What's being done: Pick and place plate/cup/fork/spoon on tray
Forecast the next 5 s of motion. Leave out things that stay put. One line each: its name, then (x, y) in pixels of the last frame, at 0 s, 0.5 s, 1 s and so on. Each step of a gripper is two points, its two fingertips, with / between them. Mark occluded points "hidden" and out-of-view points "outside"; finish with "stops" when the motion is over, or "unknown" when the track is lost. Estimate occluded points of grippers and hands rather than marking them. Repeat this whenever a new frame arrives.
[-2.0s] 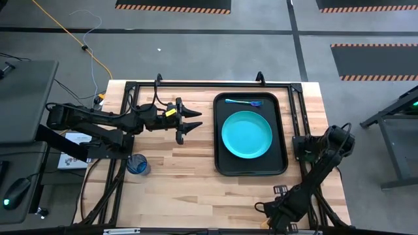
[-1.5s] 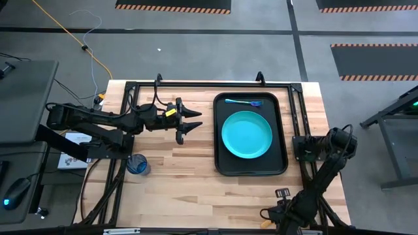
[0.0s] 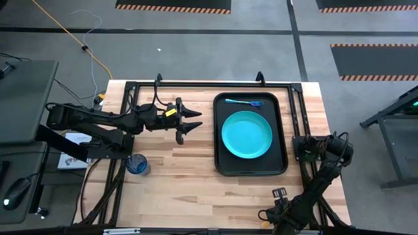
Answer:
spoon with wooden handle: (277, 219) (277, 219) hidden (259, 185) (249, 150) (246, 131) (239, 126) (236, 124) (235, 123) stops
robot's left gripper: (202, 115)/(203, 123) (202, 116)/(203, 124) (202, 116)/(202, 124) (200, 114)/(200, 122) (200, 115)/(201, 124) (202, 113)/(203, 121) (213, 113)/(215, 121) (218, 118)/(220, 125) (218, 115)/(221, 122) (217, 117)/(221, 123) (218, 118)/(220, 120)
robot's right gripper: (282, 213)/(280, 207) (282, 213)/(280, 207) (278, 207)/(278, 206) (261, 186)/(261, 186) (253, 151)/(253, 151) (250, 130)/(250, 130) (242, 125)/(242, 125) (240, 123)/(240, 123) stops

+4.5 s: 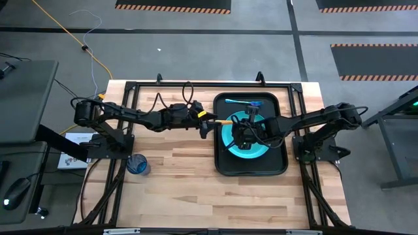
spoon with wooden handle: (233, 123) (233, 122) (233, 121) (230, 111) (227, 113) (234, 115) (236, 117) (236, 116) (241, 111) (256, 109) (251, 108)
robot's left gripper: (217, 117)/(221, 123) (218, 118)/(220, 120) (218, 118)/(219, 119) (215, 109)/(215, 110) (208, 110)/(208, 111) (215, 116)/(216, 116) (218, 116)/(218, 117) (217, 114)/(218, 116) (213, 104)/(215, 108) (213, 109)/(215, 114) (213, 110)/(215, 115)
robot's right gripper: (238, 123)/(238, 123) (238, 123)/(238, 123) (237, 124)/(238, 122) (249, 123)/(254, 113) (254, 123)/(259, 116) (250, 121)/(254, 115) (249, 119)/(252, 115) (250, 117)/(250, 117) (261, 110)/(261, 110) (270, 110)/(270, 110) (262, 106)/(262, 106)

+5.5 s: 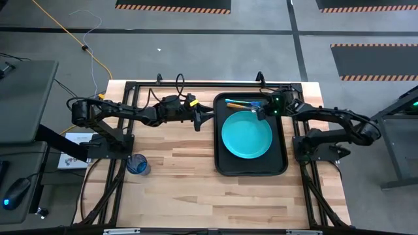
robot's left gripper: (213, 110)/(215, 115) (213, 110)/(215, 115) (213, 110)/(215, 115) (213, 110)/(215, 115) (213, 110)/(215, 115) (213, 110)/(215, 115) (213, 111)/(215, 116) (214, 109)/(216, 115) (215, 110)/(216, 116) (209, 108)/(210, 114) (207, 112)/(207, 119)

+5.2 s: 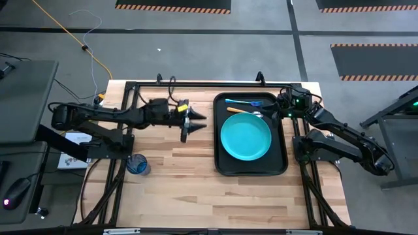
translucent blue cup: (138, 164) (138, 164) hidden (138, 164) (138, 164) (138, 164) (138, 164) (138, 165) (139, 165) (140, 166) (151, 155)
robot's left gripper: (207, 118)/(207, 125) (194, 161)/(192, 169) (162, 168)/(162, 178) (142, 158)/(146, 169) (140, 165)/(145, 176) (140, 166)/(144, 176) (141, 165)/(145, 175) (142, 164)/(146, 175) (142, 165)/(146, 175) (140, 166)/(144, 176) (138, 170)/(141, 177)
robot's right gripper: (260, 112)/(261, 108) (260, 112)/(261, 108) (260, 112)/(262, 108) (261, 112)/(263, 108) (261, 111)/(263, 108) (261, 111)/(263, 108) (261, 111)/(263, 108) (266, 109)/(269, 106) stops

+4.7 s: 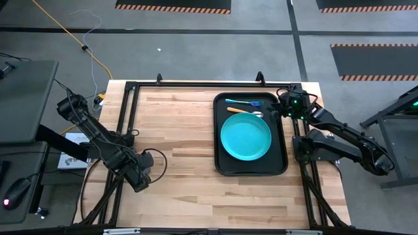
translucent blue cup: (140, 166) (159, 147) (178, 129) (207, 108) (223, 102) (225, 105) stops
robot's left gripper: (140, 166)/(143, 177) (142, 170)/(143, 171) (169, 143)/(169, 144) (202, 104)/(202, 104) (217, 106)/(217, 106) (220, 109)/(220, 109) (219, 111)/(219, 111) (220, 110)/(219, 112) (220, 105)/(220, 112) (224, 101)/(223, 110) (224, 100)/(224, 108)
robot's right gripper: (266, 108)/(270, 105) (266, 108)/(269, 105) (261, 115)/(264, 113) (257, 120)/(258, 116) (256, 117)/(258, 114) stops

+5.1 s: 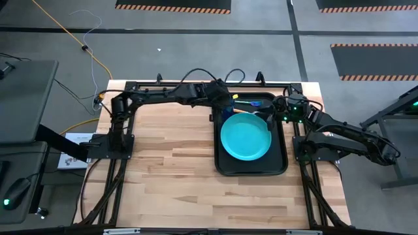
translucent blue cup: (227, 104) (227, 104) (227, 104) (227, 104) (235, 106) (243, 107) (251, 109) (259, 109) (267, 110) (271, 110) (271, 110)
robot's left gripper: (224, 98)/(224, 107) (222, 87)/(221, 97) (202, 94)/(203, 104) (194, 95)/(196, 104) stops
robot's right gripper: (255, 114)/(257, 110) (253, 106)/(255, 104) (242, 103)/(246, 101) (231, 100)/(235, 99) (230, 104)/(235, 103) (235, 103)/(236, 102) (256, 104)/(256, 104) (278, 112)/(278, 112) (278, 107)/(278, 107) stops

